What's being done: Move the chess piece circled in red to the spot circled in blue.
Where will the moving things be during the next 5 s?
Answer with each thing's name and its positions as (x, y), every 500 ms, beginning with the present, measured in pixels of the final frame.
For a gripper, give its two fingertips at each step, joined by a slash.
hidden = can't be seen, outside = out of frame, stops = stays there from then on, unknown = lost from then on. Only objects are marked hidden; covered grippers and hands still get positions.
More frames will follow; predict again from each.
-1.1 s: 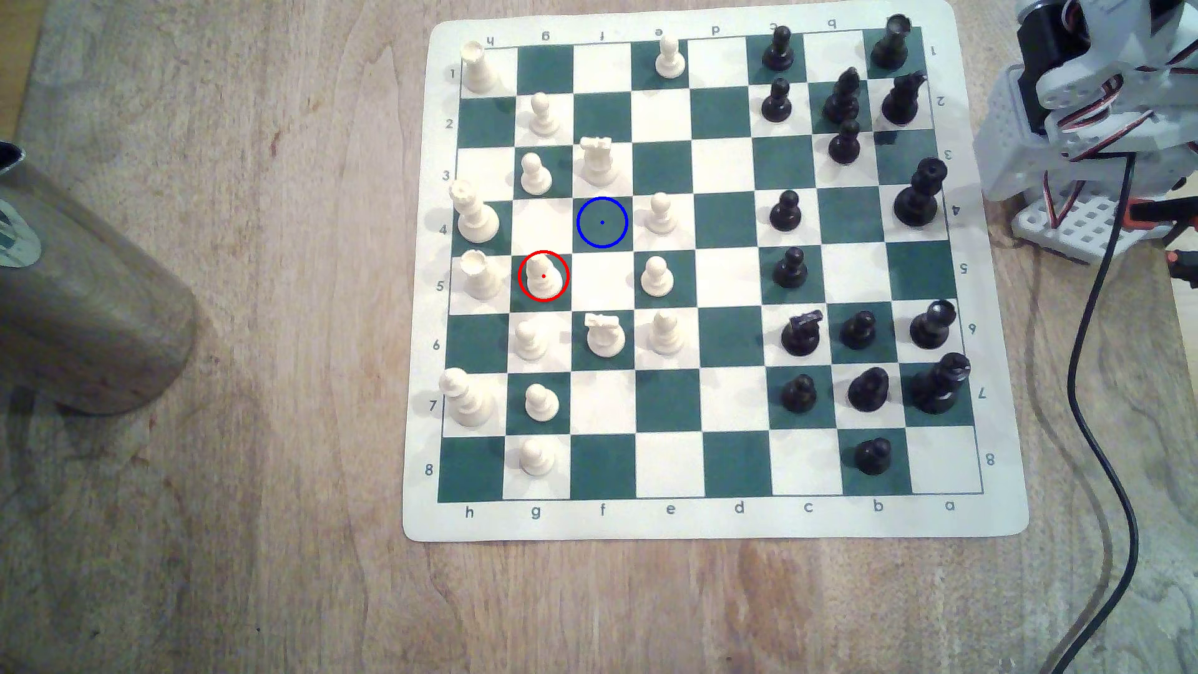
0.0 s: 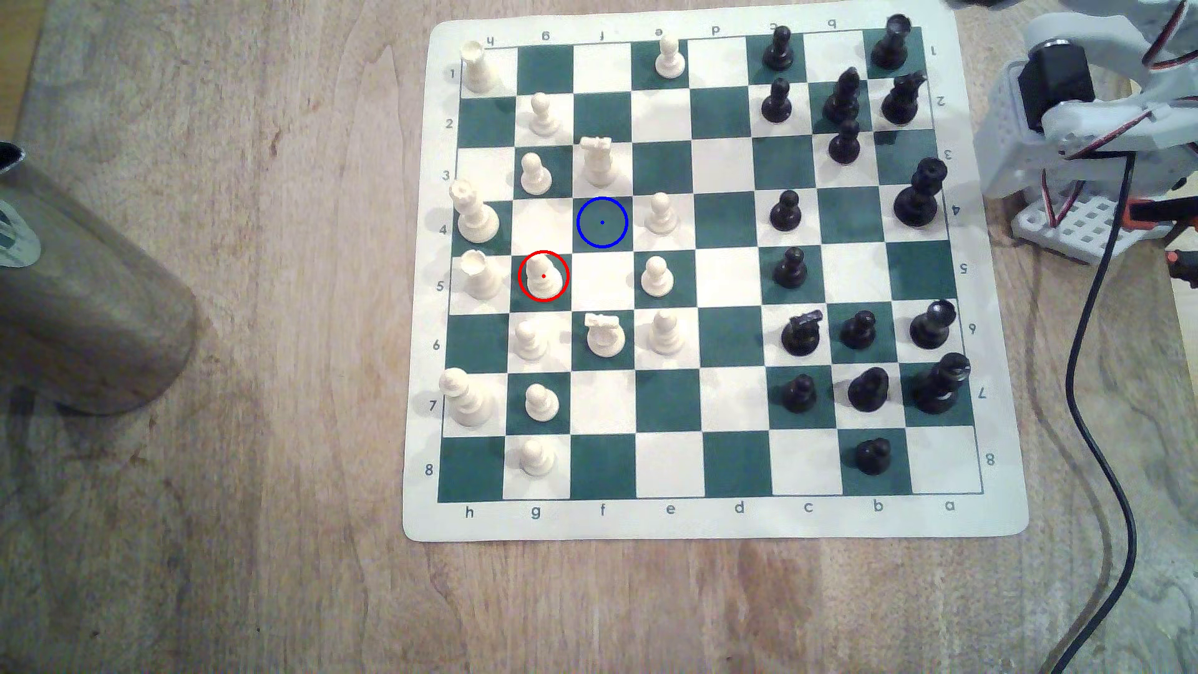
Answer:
white chess pawn: (543, 275) (543, 275) (543, 275) (543, 275) (543, 275) (543, 275) (543, 275) (544, 273) (544, 272) (558, 253) (581, 223)
gripper: outside (690, 85)/(696, 105) (584, 158)/(587, 179) (563, 194)/(562, 223) (520, 237)/(520, 267) (524, 243)/(523, 272) (524, 247)/(522, 274) (531, 257)/(529, 283) (533, 258)/(533, 271) (514, 242)/(513, 256) (589, 189)/(588, 202)

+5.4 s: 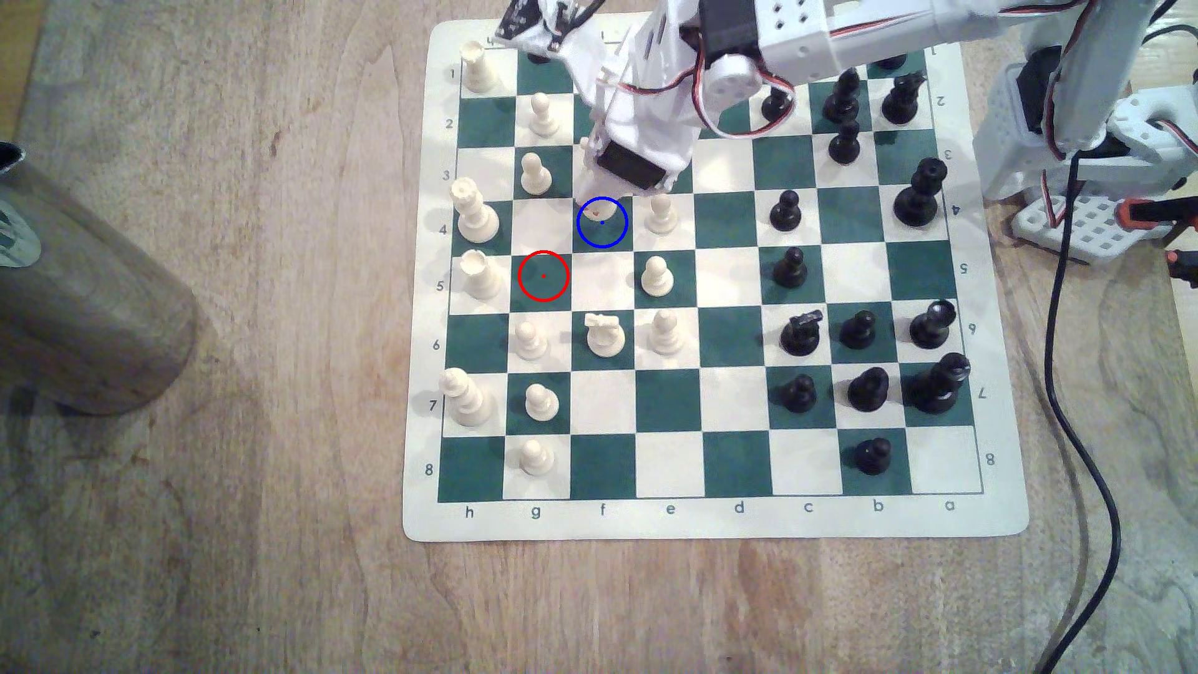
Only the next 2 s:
gripper: (582, 183)/(581, 196) (589, 197)/(588, 209) (581, 200)/(579, 213) (590, 205)/(588, 225) (609, 202)/(606, 234)

